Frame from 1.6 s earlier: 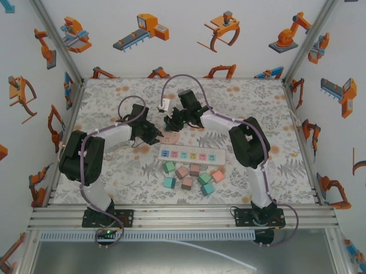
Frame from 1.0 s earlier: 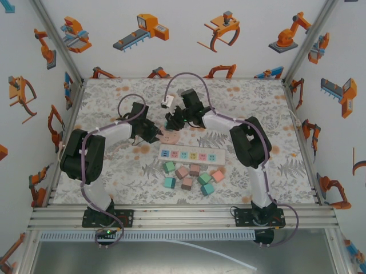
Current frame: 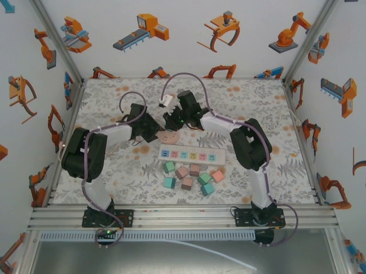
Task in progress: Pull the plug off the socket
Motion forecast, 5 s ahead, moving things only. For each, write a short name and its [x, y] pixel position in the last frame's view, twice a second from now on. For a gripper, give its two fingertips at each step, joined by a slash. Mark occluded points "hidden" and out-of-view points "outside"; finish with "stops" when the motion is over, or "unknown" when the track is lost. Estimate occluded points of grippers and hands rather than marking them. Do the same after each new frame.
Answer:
robot's left gripper: [153, 131]/[159, 125] [155, 132]/[161, 127] [156, 131]/[161, 127] [156, 130]/[161, 126] [155, 129]/[160, 125] [143, 131]/[151, 125] [153, 136]/[161, 130] [155, 135]/[162, 130] [155, 134]/[160, 129] [151, 130]/[155, 125] [148, 130]/[156, 125]
robot's right gripper: [161, 121]/[164, 117] [162, 119]/[165, 115] [165, 120]/[169, 117] [168, 120]/[173, 117] [163, 122]/[167, 119] [167, 121]/[171, 118] [165, 117]/[170, 114] [165, 122]/[170, 119] [168, 120]/[174, 118] [168, 116]/[174, 115] [166, 117]/[172, 116]

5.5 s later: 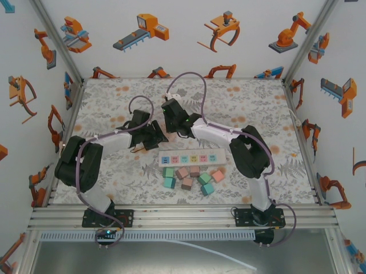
teal plug: hidden hidden [172, 120] [173, 123] [173, 120] [173, 119] hidden [229, 180] [224, 184] [220, 188] [220, 188]
round pink socket: [167, 134] [166, 127] stops
robot's left gripper: [156, 138]/[164, 133] [157, 136]/[164, 130] [148, 127]/[157, 118] [154, 127]/[161, 122] [155, 127]/[161, 122] [153, 127]/[161, 121] [151, 104]/[163, 108] [160, 165]/[159, 190] [159, 166]/[160, 190] [125, 134]/[145, 145] [94, 135]/[114, 132]
robot's right gripper: [166, 117]/[172, 117] [167, 115]/[172, 114] [167, 112]/[173, 111] [168, 114]/[173, 113] [168, 115]/[173, 113] [172, 110]/[178, 108] [219, 140]/[225, 141] [226, 181]/[231, 183] [215, 178]/[223, 181] [237, 142]/[256, 145] [253, 133]/[272, 136]

